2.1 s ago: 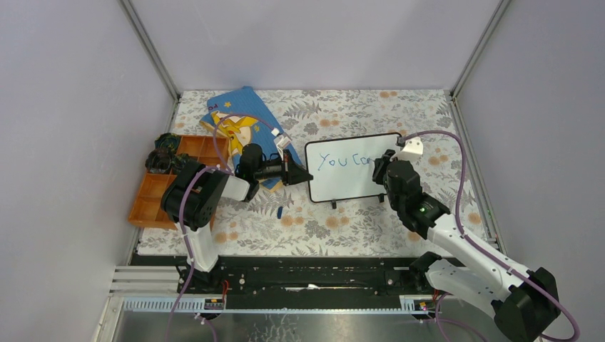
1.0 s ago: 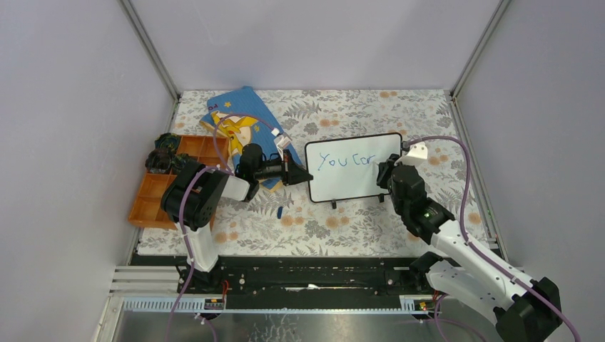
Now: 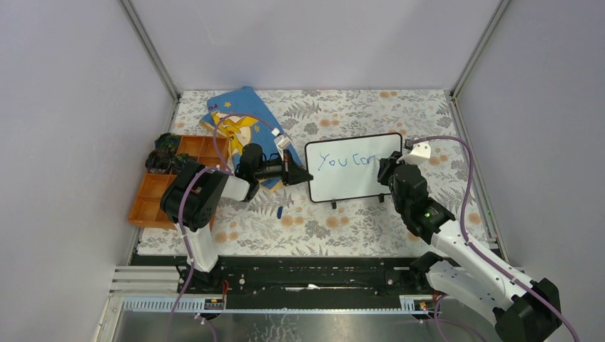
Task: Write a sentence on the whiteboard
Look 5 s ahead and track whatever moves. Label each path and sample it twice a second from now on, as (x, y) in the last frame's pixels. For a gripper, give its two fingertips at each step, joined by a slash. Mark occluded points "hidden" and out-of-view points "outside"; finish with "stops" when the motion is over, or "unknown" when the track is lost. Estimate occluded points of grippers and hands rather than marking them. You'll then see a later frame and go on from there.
marker pen: (385, 162) (385, 162) (386, 162) (386, 164) (386, 169) (377, 173) (354, 186) (339, 195) (339, 191) stops
robot's right gripper: (383, 159)/(385, 160) (383, 159)/(386, 159) (384, 158)/(386, 159) (383, 160)/(386, 161) (385, 167)/(387, 167) (377, 166)/(380, 166) (334, 191)/(336, 190) (335, 191)/(338, 190) (336, 186)/(339, 186) stops

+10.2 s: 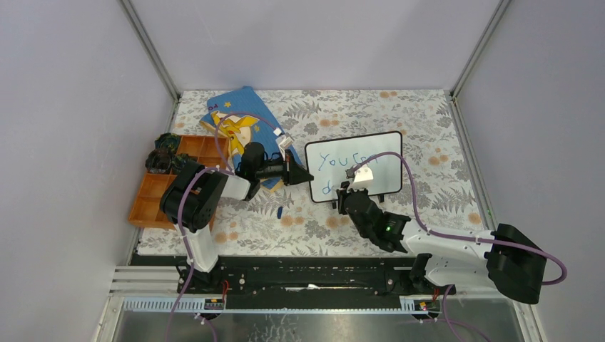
marker pen: (341, 193) (344, 194) (346, 193) (346, 191) (345, 190) (346, 190) (358, 186) (358, 186) (358, 186) (359, 189) (361, 193)
robot's right gripper: (339, 190)/(341, 189) (341, 191)/(343, 191) (343, 190)/(346, 190) (343, 187)/(346, 187) (342, 186)/(344, 186) (341, 186)/(343, 186) (356, 185)/(358, 185) (355, 182)/(358, 182) (356, 181)/(358, 181) (356, 185)/(358, 185) (358, 190)/(360, 190)

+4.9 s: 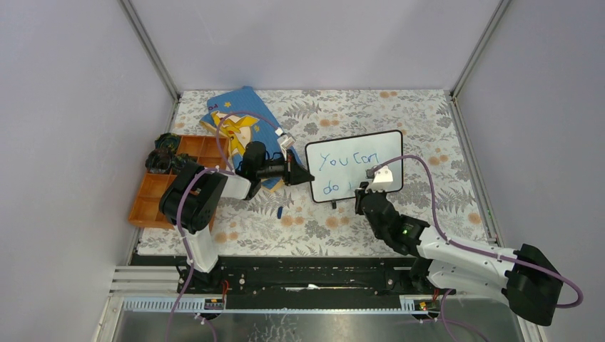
robot's right gripper: (357, 190)/(360, 190) (362, 188)/(365, 188) (355, 190)/(358, 190) (356, 188)/(358, 188) (360, 187)/(363, 187) (364, 183)/(366, 183) (362, 180)/(365, 180) (364, 179)/(366, 179) (365, 183)/(367, 183) stops

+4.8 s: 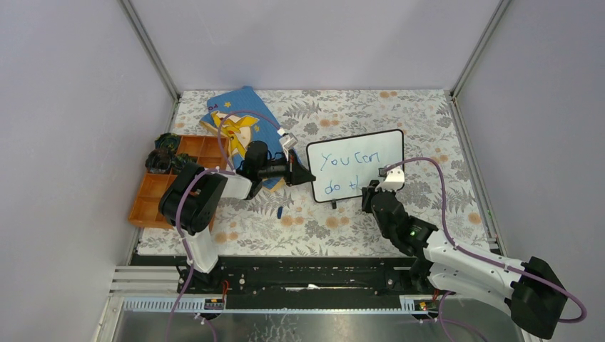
marker pen: (367, 191) (366, 188) (368, 185) (371, 184) (371, 184) (371, 186) (374, 188) (376, 187) (376, 182) stops
robot's right gripper: (364, 188)/(367, 188) (364, 185)/(366, 185) (366, 183)/(368, 183) (369, 180)/(371, 180) (370, 180)/(372, 180) (368, 183)/(371, 183) (371, 186)/(374, 186) (375, 183)/(377, 183) (374, 177)/(377, 177) stops

